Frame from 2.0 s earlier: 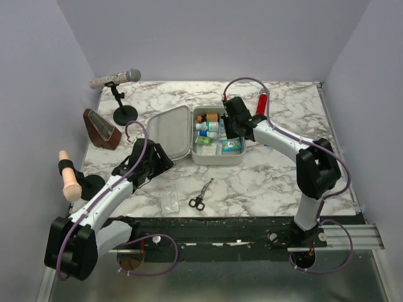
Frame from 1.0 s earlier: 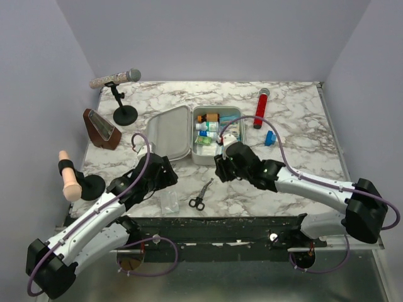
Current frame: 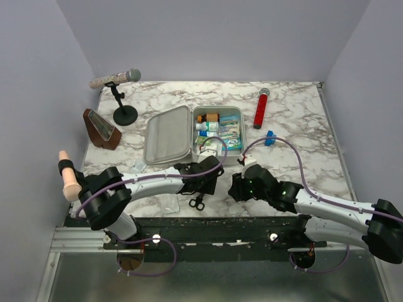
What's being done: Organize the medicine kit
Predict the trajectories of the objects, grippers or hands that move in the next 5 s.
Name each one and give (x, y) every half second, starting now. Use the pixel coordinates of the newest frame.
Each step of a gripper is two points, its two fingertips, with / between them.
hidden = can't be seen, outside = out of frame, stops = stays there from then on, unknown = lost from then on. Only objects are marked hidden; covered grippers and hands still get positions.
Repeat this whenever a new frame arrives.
robot's left gripper: (199, 186)/(212, 189) (201, 189)/(207, 192) (205, 190)/(205, 190) (207, 188)/(207, 188) (207, 186)/(207, 186) (206, 184)/(209, 185) (204, 188)/(210, 191) (205, 186)/(210, 188) (207, 186)/(207, 186) (206, 186)/(206, 186) (206, 182)/(206, 182)

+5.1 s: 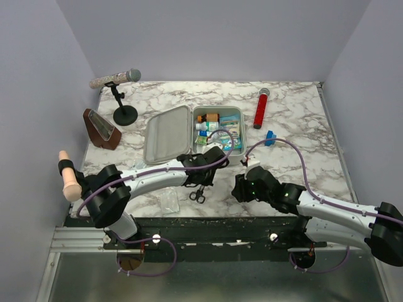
black-handled scissors: (201, 189) (219, 157) (224, 132) (221, 136) (224, 139) stops
clear bag with white pads: (169, 201) (169, 201) (169, 201) (169, 201) (169, 201) (169, 201) (169, 201) (170, 201) (176, 199) (190, 176) (215, 141)
robot's left gripper: (207, 180)/(207, 180) (226, 145)/(226, 145) (225, 115)/(225, 115) (222, 127)/(222, 127) (213, 127)/(225, 126) (165, 156)/(179, 152) (141, 186)/(155, 177) (156, 198)/(170, 192) (168, 198)/(168, 198) (181, 173)/(181, 173) (216, 122)/(216, 122)
robot's right gripper: (232, 192)/(240, 189) (241, 180)/(249, 178) (251, 178)/(259, 176) (252, 178)/(260, 176) (252, 178)/(260, 177) (248, 179)/(256, 177) (237, 183)/(244, 180) (237, 187)/(245, 183) (237, 187)/(244, 184) (238, 180)/(246, 177) (250, 170)/(259, 167)

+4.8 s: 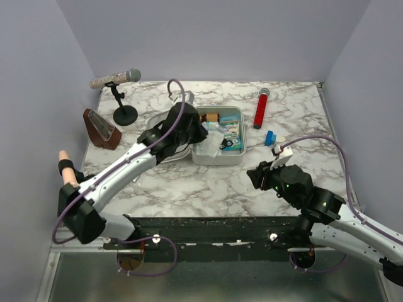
clear bag with white pads: (210, 142) (226, 140) (233, 143) stops
clear bag with blue packets: (136, 171) hidden hidden hidden hidden (136, 171) hidden (136, 171) (136, 171) (138, 170) (170, 161)
robot's left gripper: (208, 132)/(208, 132) (230, 120)/(230, 120) (226, 139)/(226, 139) (220, 141)/(231, 138) (192, 141)/(210, 137) (168, 172)/(184, 161) (147, 163)/(161, 148) (127, 178)/(140, 163) (130, 182)/(141, 170) (135, 174)/(136, 173) (133, 166)/(133, 166)
robot's right gripper: (248, 171)/(256, 168) (256, 170)/(265, 168) (257, 170)/(266, 168) (255, 168)/(265, 166) (247, 155)/(263, 154) (247, 141)/(262, 144) (244, 147)/(257, 148) (245, 157)/(257, 157) (247, 157)/(259, 156) stops

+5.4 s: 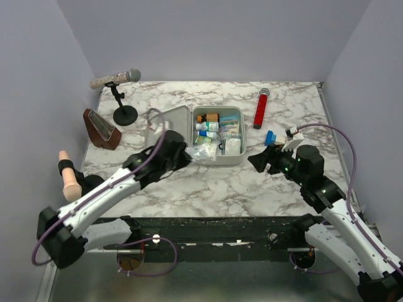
clear bag with blue packets: (201, 153) (224, 175) (230, 179) (234, 180) stops
grey medicine case with hinged lid: (196, 135) (196, 135) (196, 135) (196, 135) (196, 135) (193, 131) (196, 126) (201, 124) (201, 124) (201, 124) (205, 125)
robot's left gripper: (189, 157)/(189, 157) (203, 168)/(223, 167) (171, 173)/(185, 161) (167, 170)/(174, 155) (166, 165)/(172, 150) (170, 147)/(177, 134) (174, 133)/(187, 125) (167, 121)/(184, 116) (164, 111)/(179, 105) (165, 103)/(169, 101) (181, 100)/(181, 100)
robot's right gripper: (249, 157)/(262, 156) (252, 155)/(265, 154) (249, 154)/(262, 154) (244, 152)/(257, 152) (237, 145)/(250, 146) (235, 149)/(248, 151) (235, 151)/(248, 152) (236, 153)/(248, 154) (237, 159)/(249, 159) (239, 168)/(251, 167) (236, 158)/(250, 157)

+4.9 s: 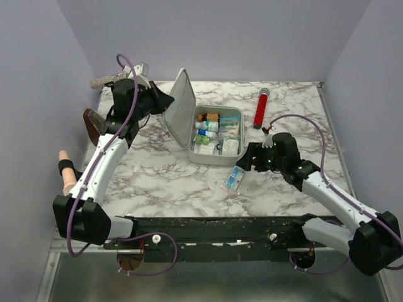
clear bag with blue packets: (234, 180) (234, 180) (233, 180) (231, 177) (229, 147) (222, 124) (215, 114) (208, 104) (201, 108) hidden hidden
grey medicine case with hinged lid: (204, 124) (208, 127) (208, 129) (208, 130) (210, 130) (211, 131) (213, 131) stops
robot's left gripper: (173, 98)/(173, 98) (186, 107)/(186, 107) (183, 115)/(183, 115) (181, 116)/(181, 116) (182, 115)/(182, 115) (194, 115)/(194, 115) (198, 115)/(198, 115) (199, 115)/(199, 115) (197, 116)/(197, 116) (193, 116)/(193, 116) (193, 116)/(193, 116)
robot's right gripper: (237, 163)/(250, 162) (242, 174)/(255, 175) (240, 174)/(252, 176) (244, 176)/(244, 176) (244, 144)/(244, 144) (234, 112)/(234, 112) (224, 102)/(224, 102) (215, 102)/(215, 102) (201, 114)/(201, 114) (204, 107)/(204, 107) (193, 116)/(193, 116)

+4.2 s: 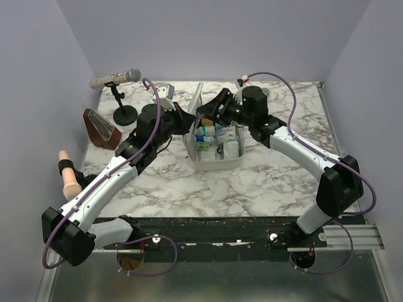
grey medicine case with hinged lid: (213, 132) (214, 132) (215, 133) (216, 137) (217, 140) (217, 140) (217, 140) (214, 143) (209, 146) stops
robot's left gripper: (195, 116)/(195, 116) (193, 116)/(193, 116) (194, 117)/(194, 117) (193, 109)/(212, 111) (180, 116)/(199, 114) (186, 103)/(201, 97) (193, 101)/(205, 97) (193, 120)/(201, 117) (180, 143)/(188, 140) (170, 141)/(183, 136) (184, 146)/(198, 142)
robot's right gripper: (197, 110)/(205, 116) (198, 107)/(198, 107) (192, 118)/(201, 119) (239, 110)/(258, 109) (233, 147)/(252, 147) (236, 161)/(251, 162) (229, 172)/(243, 174) (225, 161)/(239, 165) (226, 141)/(241, 145) (231, 128)/(248, 130) (231, 162)/(246, 159)

